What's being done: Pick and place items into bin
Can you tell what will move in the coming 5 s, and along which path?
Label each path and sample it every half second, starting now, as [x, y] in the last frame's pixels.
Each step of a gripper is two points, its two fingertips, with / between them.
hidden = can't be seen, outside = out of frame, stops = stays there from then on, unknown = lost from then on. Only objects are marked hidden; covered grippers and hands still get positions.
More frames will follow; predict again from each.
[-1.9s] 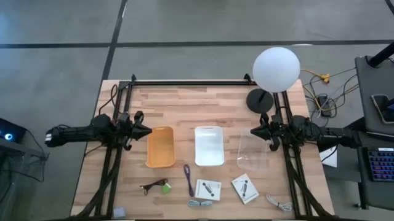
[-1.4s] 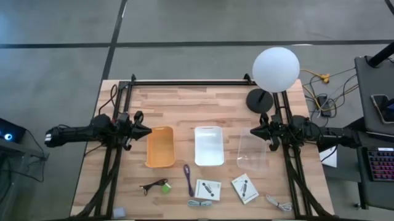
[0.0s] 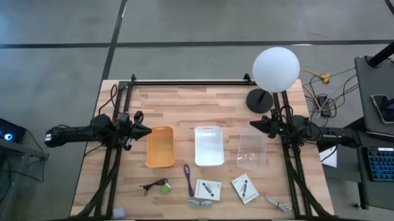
lavender charger block: [119, 212] [119, 212] [119, 212] [119, 212] [119, 212] [119, 212] [120, 212] [123, 209] [131, 202] [133, 194] [133, 185]
robot's left gripper: [153, 132]/[153, 132] [153, 132]/[153, 132] [133, 111]/[133, 111] [154, 127]/[154, 127] [138, 157]/[138, 157] [123, 193]/[123, 193] [115, 214]/[114, 216] [117, 214]/[116, 219] [128, 198]/[129, 203] [136, 171]/[137, 176] [135, 174]/[137, 180]
robot's right gripper: [249, 122]/[249, 122] [257, 106]/[257, 106] [227, 123]/[227, 123] [212, 134]/[212, 134] [215, 136]/[215, 136] [214, 138]/[214, 138] stops

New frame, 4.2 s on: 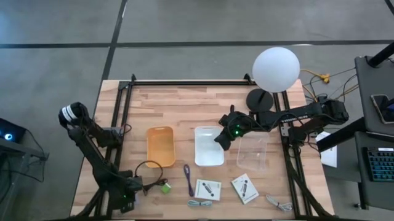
lavender charger block: [134, 199] [133, 190] [133, 181] [133, 173] [134, 172] [135, 172] [137, 168] [145, 151] [156, 126] [178, 128] [178, 125]
black bundled cable: [154, 185] [156, 182] [158, 178] [161, 175] stops
robot's left gripper: [135, 192]/[136, 197] [135, 174]/[136, 179] [133, 169]/[136, 178] [131, 165]/[133, 175] [133, 165]/[134, 175] [134, 164]/[136, 173] [136, 169]/[137, 176] [148, 141]/[148, 147] [163, 125]/[163, 132] [180, 127]/[183, 136] [179, 121]/[182, 129]
robot's right gripper: [214, 140]/[214, 140] [214, 140]/[214, 140] [213, 140]/[214, 139] [212, 142]/[215, 138] [212, 141]/[215, 137] [212, 141]/[215, 137] [212, 141]/[215, 137] [203, 136]/[204, 132] [195, 127]/[195, 125] [188, 124]/[190, 126] [185, 116]/[187, 119]

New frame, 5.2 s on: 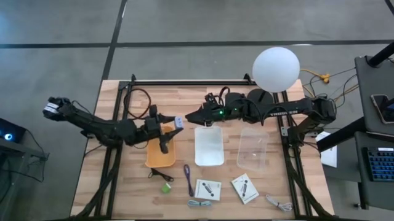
lavender charger block: [179, 122] [184, 120] [185, 119] [185, 118] [186, 117] [197, 123] [216, 138] hidden hidden hidden hidden
robot's left gripper: [180, 117]/[183, 126] [185, 116]/[188, 125] [185, 113]/[188, 122] [186, 111]/[189, 121] [184, 112]/[188, 122] [174, 118]/[177, 126] [168, 126]/[170, 134] [164, 138]/[165, 144] stops
robot's right gripper: [185, 117]/[187, 120] [185, 115]/[186, 118] [185, 114]/[186, 117] [185, 116]/[186, 119] [186, 115]/[187, 117] [195, 118]/[197, 118] [213, 142]/[214, 136] [212, 147]/[212, 140] [210, 150]/[210, 143] stops

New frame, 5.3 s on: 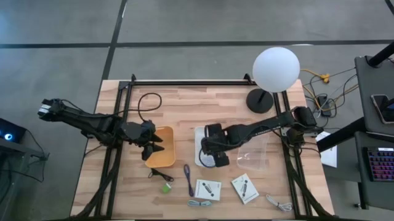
robot's left gripper: [163, 142]/[164, 149] [158, 157]/[159, 163] [156, 179]/[162, 186] [159, 188]/[166, 195] [162, 184]/[168, 191] [163, 183]/[169, 190] [163, 185]/[167, 189] [173, 188]/[177, 193] [200, 163]/[201, 169] [206, 141]/[207, 147] [205, 145]/[205, 151]
robot's right gripper: [213, 153]/[211, 141] [213, 159]/[216, 145] [228, 166]/[230, 152] [231, 170]/[233, 155] [231, 170]/[234, 156] [230, 170]/[234, 156] [230, 170]/[234, 156] [232, 173]/[236, 159] [240, 184]/[244, 170] [239, 183]/[246, 170] [238, 180]/[247, 169]

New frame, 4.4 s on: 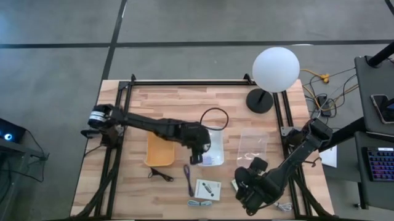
black bundled cable: [161, 175] [161, 175] [161, 175] [161, 175] [161, 175] hidden hidden hidden hidden [163, 153] [162, 151]
robot's left gripper: [205, 144]/[206, 150] [205, 144]/[205, 150] [205, 143]/[206, 151] [199, 148]/[198, 158] [170, 180]/[167, 186] [170, 178]/[168, 183] [170, 177]/[167, 182] [169, 176]/[167, 181] [168, 178]/[168, 179] [167, 170]/[167, 170] [163, 133]/[163, 133]
robot's right gripper: [240, 183]/[246, 171] [238, 180]/[247, 169] [238, 180]/[248, 170] [238, 180]/[247, 169] [237, 180]/[244, 167] [235, 181]/[242, 169] [234, 181]/[241, 168] [234, 180]/[241, 168] [233, 179]/[241, 167] [233, 179]/[241, 167] [232, 177]/[240, 165]

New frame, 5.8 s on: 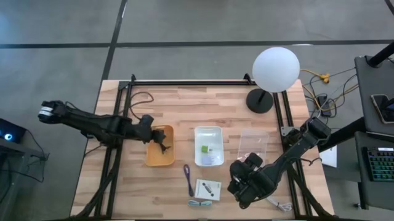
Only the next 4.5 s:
purple bundled cable: [188, 180] [188, 180] [188, 180] hidden hidden hidden hidden [175, 159] [163, 146] [163, 146]
robot's left gripper: [162, 135]/[166, 136] [183, 172]/[180, 179] [191, 185]/[185, 189] [193, 179]/[189, 182] [190, 178]/[187, 181] [189, 178]/[186, 180] [185, 178]/[184, 178] [169, 154]/[170, 155] [158, 144]/[159, 144] [166, 145]/[170, 148]

